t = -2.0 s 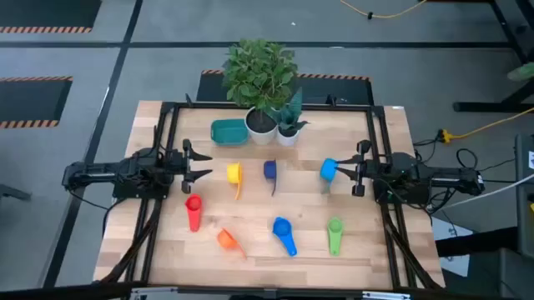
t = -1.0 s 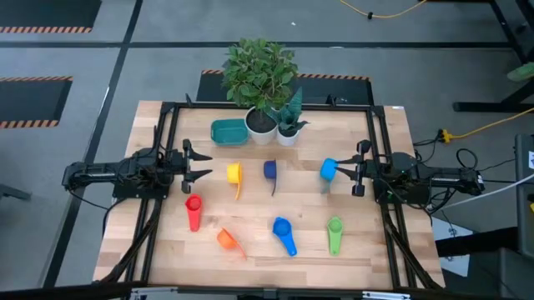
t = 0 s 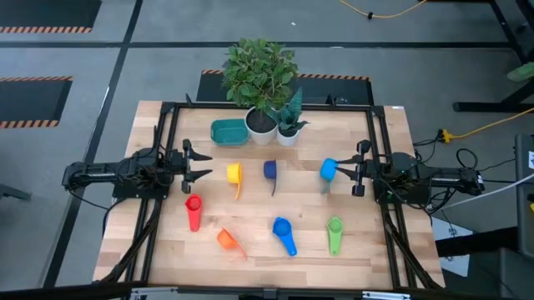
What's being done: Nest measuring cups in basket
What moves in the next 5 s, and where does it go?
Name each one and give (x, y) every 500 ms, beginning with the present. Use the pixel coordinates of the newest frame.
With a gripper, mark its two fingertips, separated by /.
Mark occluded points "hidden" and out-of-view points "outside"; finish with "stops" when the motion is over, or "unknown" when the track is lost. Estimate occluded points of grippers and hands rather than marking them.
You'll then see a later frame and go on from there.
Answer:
light blue measuring cup: (329, 172) (329, 172) (329, 172) (329, 172) (329, 172) (329, 172) (329, 172) (329, 172) (329, 170) (328, 166) (325, 159)
robot's right gripper: (334, 167)/(335, 162) (335, 168)/(335, 164) (338, 168)/(337, 159) (337, 164)/(337, 155) (336, 171)/(339, 165) (336, 175)/(341, 170) (332, 176)/(338, 171) (328, 177)/(333, 171) (326, 172)/(329, 169) (327, 168)/(327, 168) (325, 164)/(325, 164)

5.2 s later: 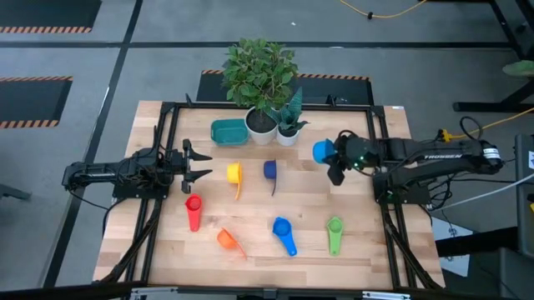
light blue measuring cup: (324, 154) (317, 164) (318, 166) stops
robot's left gripper: (213, 159)/(213, 170) (213, 159)/(213, 170) (213, 159)/(213, 170) (213, 159)/(213, 170) (213, 159)/(213, 170) (213, 159)/(213, 170) (212, 158)/(212, 169) (209, 154)/(209, 165) (213, 159)/(212, 168) (223, 168)/(223, 176) (236, 180)/(239, 187)
robot's right gripper: (323, 159)/(323, 159) (317, 170)/(317, 170) (316, 174)/(317, 173) (316, 173)/(318, 171) (315, 174)/(318, 170) (316, 170)/(319, 166) (328, 164)/(331, 160) (331, 162)/(334, 158) stops

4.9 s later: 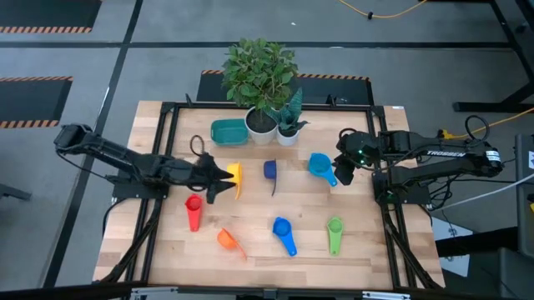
yellow measuring cup: (235, 176) (235, 176) (235, 176) (235, 177) (235, 177) (235, 177) (238, 178) (249, 178) (256, 174) stops
robot's left gripper: (235, 177)/(237, 184) (235, 191)/(240, 196) (233, 194)/(240, 199) (235, 192)/(241, 197) (235, 192)/(240, 196) (237, 193)/(239, 195) (238, 194)/(238, 194) (254, 201)/(254, 201) (259, 191)/(259, 191) stops
robot's right gripper: (333, 165)/(335, 161) (333, 165)/(335, 161) (333, 165)/(335, 161) (333, 165)/(335, 161) (333, 165)/(335, 161) (333, 165)/(335, 161) (333, 165)/(335, 161) (317, 158)/(319, 153) (291, 157)/(293, 152) (272, 161)/(273, 155) (264, 163)/(265, 158)

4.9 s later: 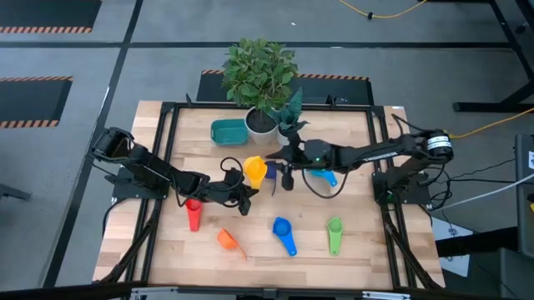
yellow measuring cup: (255, 171) (255, 171) (254, 170) (257, 169) (274, 164) (292, 159) (311, 159) (322, 163) stops
robot's right gripper: (265, 162)/(266, 157) (261, 160)/(262, 155) (260, 161)/(261, 157) (260, 158)/(260, 158) (261, 157)/(261, 156) (286, 146)/(286, 146) (315, 146)/(315, 145) (322, 151)/(322, 150) stops

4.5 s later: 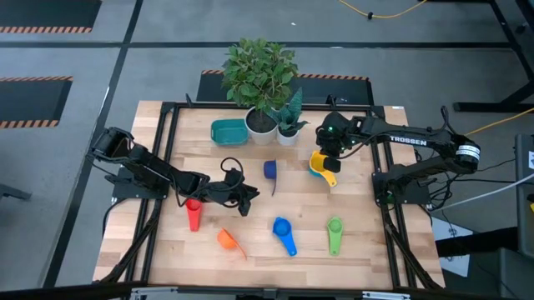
robot's left gripper: (258, 190)/(260, 193) (258, 190)/(260, 193) (258, 190)/(260, 193) (266, 185)/(267, 189) (272, 173)/(275, 178) (269, 182)/(272, 185) (271, 184)/(274, 187) (274, 188)/(277, 191) (273, 189)/(276, 192) (273, 190)/(275, 192) (276, 193)/(276, 193)

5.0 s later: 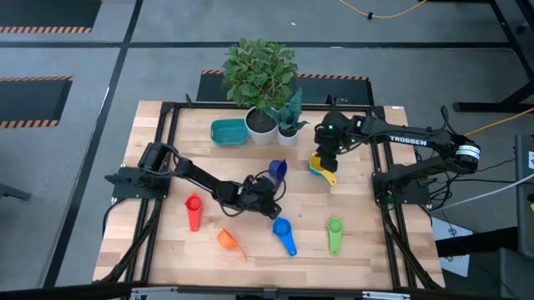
navy blue measuring cup: (277, 173) (282, 170) (286, 167) (286, 167) (286, 167) (286, 167) (288, 168) (291, 168) (319, 167) (325, 155) (324, 158)
robot's left gripper: (276, 193)/(276, 193) (287, 188)/(287, 188) (287, 186)/(288, 187) (287, 186)/(288, 187) (288, 187)/(288, 187) (288, 186)/(288, 187) (289, 186)/(289, 186) (288, 188)/(290, 191) stops
robot's right gripper: (316, 157)/(316, 153) (305, 161)/(305, 157) (300, 168)/(299, 164) (297, 160)/(298, 155) (293, 156)/(293, 151) (289, 156)/(289, 151) (288, 153)/(288, 152) (292, 156)/(292, 155) (318, 154)/(318, 153) (326, 143)/(326, 142) (323, 147)/(323, 147)

